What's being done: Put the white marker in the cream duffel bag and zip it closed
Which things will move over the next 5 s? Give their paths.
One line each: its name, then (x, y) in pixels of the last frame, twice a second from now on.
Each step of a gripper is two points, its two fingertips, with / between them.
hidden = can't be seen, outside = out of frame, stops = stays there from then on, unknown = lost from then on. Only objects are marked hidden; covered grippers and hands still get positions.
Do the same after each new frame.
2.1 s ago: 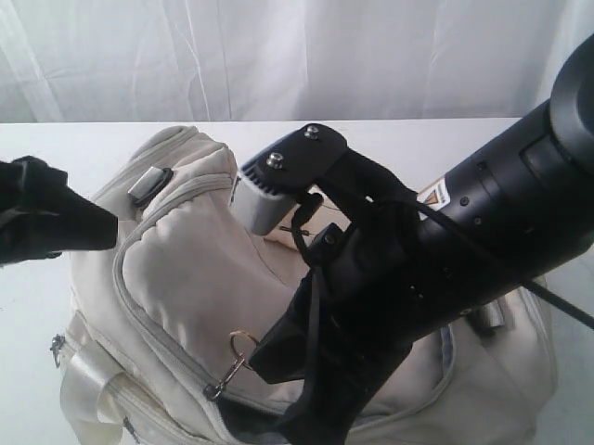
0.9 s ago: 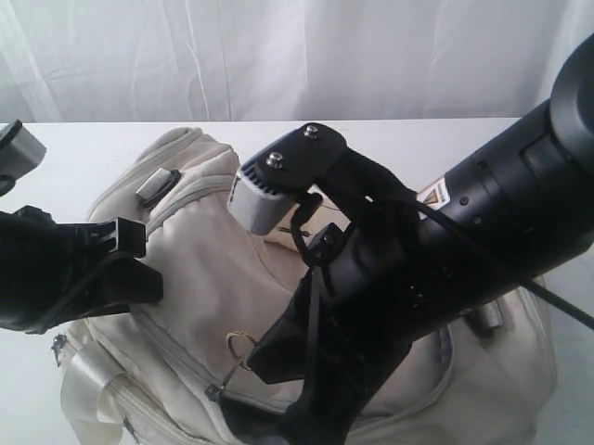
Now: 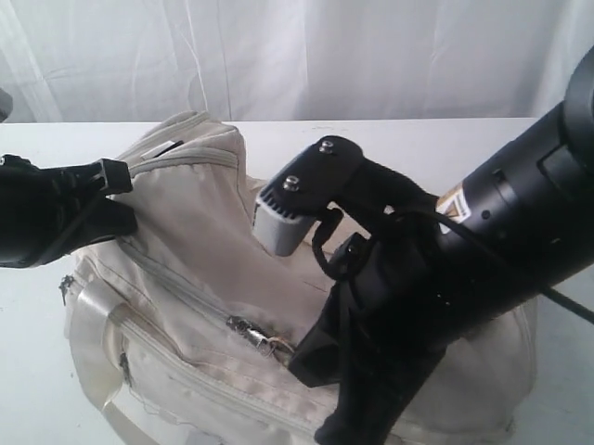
cream duffel bag: (293, 304) (284, 302) stops
robot's left gripper: (68, 130)/(75, 122) (48, 127)/(54, 119) (46, 126)/(53, 119) (47, 131)/(54, 124) (46, 132)/(53, 124) (46, 132)/(53, 124) (46, 132)/(53, 124) (46, 132)/(53, 125) (34, 138)/(65, 116) (69, 86)/(111, 95) (118, 150)/(140, 198)
robot's right gripper: (289, 376)/(290, 374) (330, 315)/(330, 314) (313, 282)/(314, 281) (319, 307)/(320, 306) (323, 320)/(324, 319) (337, 327)/(338, 326) (388, 370)/(389, 368) (449, 353)/(450, 352) (448, 345)/(449, 343) (441, 330)/(442, 329) (434, 321)/(435, 319)

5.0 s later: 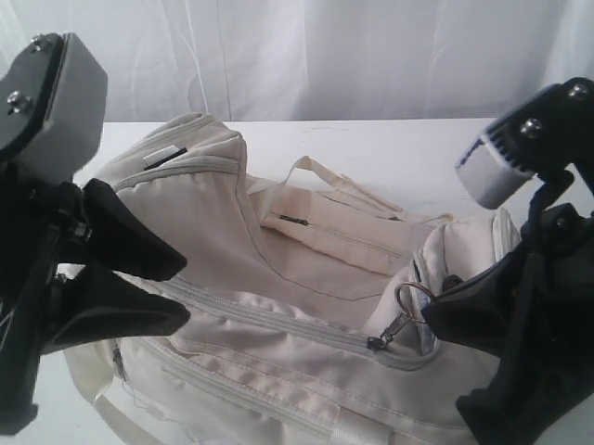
robot's left gripper: (118, 150)/(140, 198) (144, 151)/(157, 210) (148, 127)/(165, 183) (146, 114)/(171, 188) (186, 144)/(212, 210) (224, 193)/(243, 256) (242, 219)/(249, 236) (237, 214)/(241, 223) (223, 219)/(227, 228) (222, 222)/(226, 231) (221, 238)/(224, 248)
robot's right gripper: (434, 321)/(435, 319) (434, 320)/(435, 319) (432, 318)/(433, 317) (428, 311)/(429, 310) (425, 305)/(426, 304) (424, 304)/(426, 303) (424, 307)/(425, 306) (469, 339)/(470, 338) (511, 317)/(512, 315) (539, 269)/(540, 267) (490, 221)/(492, 220)

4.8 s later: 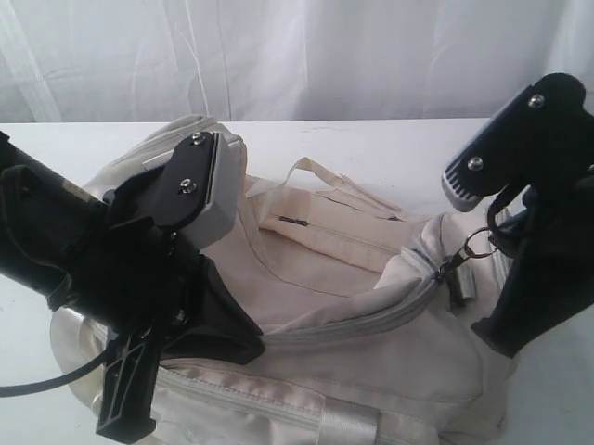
robot's left gripper: (221, 235)/(225, 244) (221, 240)/(224, 250) (229, 194)/(254, 240) (283, 187)/(311, 242) (307, 205)/(336, 264) (300, 190)/(328, 246) (295, 181)/(322, 240) (301, 210)/(327, 264) (312, 223)/(317, 233) stops
robot's right gripper: (503, 240)/(504, 239) (477, 203)/(478, 201) (463, 211)/(464, 210) (460, 211)/(461, 209) (460, 211)/(461, 210) (458, 214)/(459, 212) (458, 214)/(459, 212) (457, 213)/(458, 212) (461, 207)/(462, 206) (459, 192)/(460, 191) (457, 181)/(458, 180)

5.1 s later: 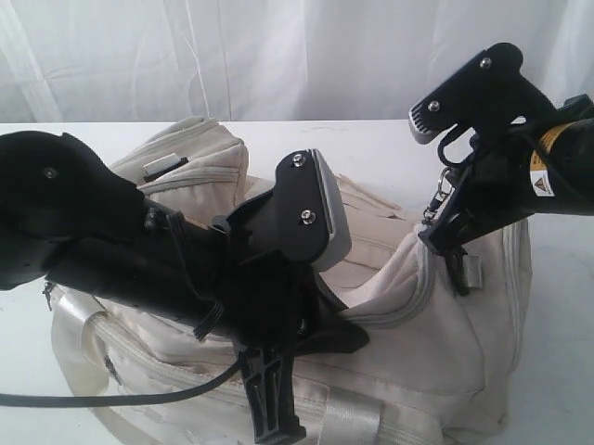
cream duffel bag: (286, 299) (287, 299) (289, 295) (289, 292) (289, 291) (288, 293) (285, 270) (283, 247) (288, 237) (290, 242) (291, 245)
robot's left gripper: (315, 223)/(320, 233) (315, 224)/(320, 233) (313, 219)/(319, 229) (311, 213)/(317, 222) (311, 210)/(317, 219) (312, 216)/(318, 226) (305, 192)/(311, 201) (288, 122)/(296, 128) (310, 74)/(337, 87) (281, 4)/(325, 19) (151, 29)/(191, 40)
robot's right gripper: (455, 178)/(456, 177) (447, 172)/(448, 171) (449, 149)/(449, 149) (447, 134)/(447, 134) (440, 135)/(445, 132) (418, 133)/(456, 116) (427, 162)/(467, 147) (444, 197)/(488, 189) (444, 180)/(487, 178) (445, 184)/(488, 182) (450, 130)/(494, 130)

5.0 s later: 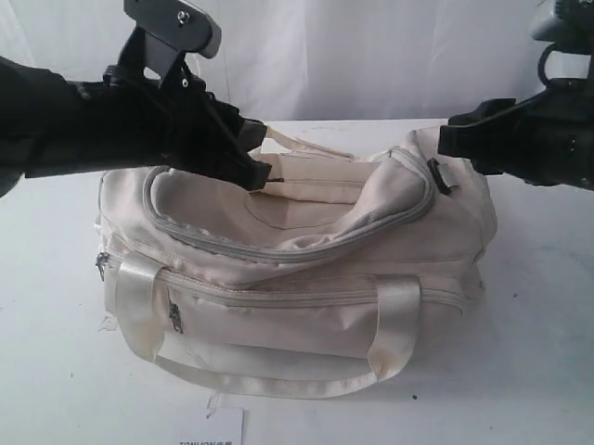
cream duffel bag: (291, 245) (291, 245) (275, 250) (263, 255) stops
robot's left gripper: (151, 29)/(191, 40) (138, 36)/(179, 48) (47, 134)/(80, 140) (16, 89)/(51, 90) (63, 29)/(95, 31) (95, 94)/(123, 98) (69, 93)/(98, 96) (34, 119)/(63, 120) (15, 107)/(44, 104) outside/(1, 9) outside
robot's right gripper: (450, 130)/(494, 130) (379, 130)/(393, 128) (418, 184)/(421, 184) (443, 163)/(445, 162) (414, 132)/(417, 131) (389, 133)/(391, 133) (382, 172)/(384, 172) (413, 179)/(415, 179) (428, 151)/(430, 151) (470, 44)/(473, 44) (513, 51)/(516, 51)

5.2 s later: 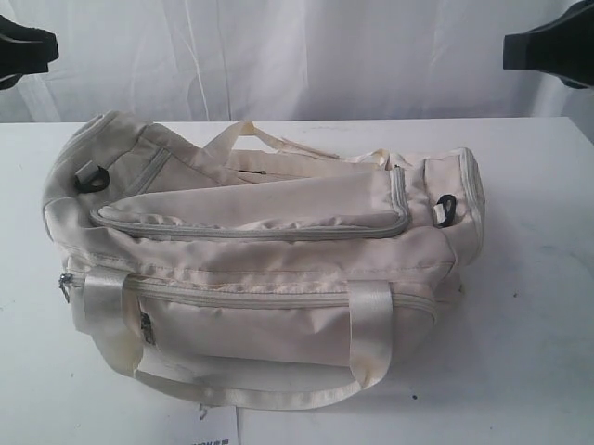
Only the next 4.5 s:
robot's right gripper: (528, 44)/(531, 44) (536, 35)/(539, 35) (541, 30)/(545, 29) outside outside outside outside outside outside outside

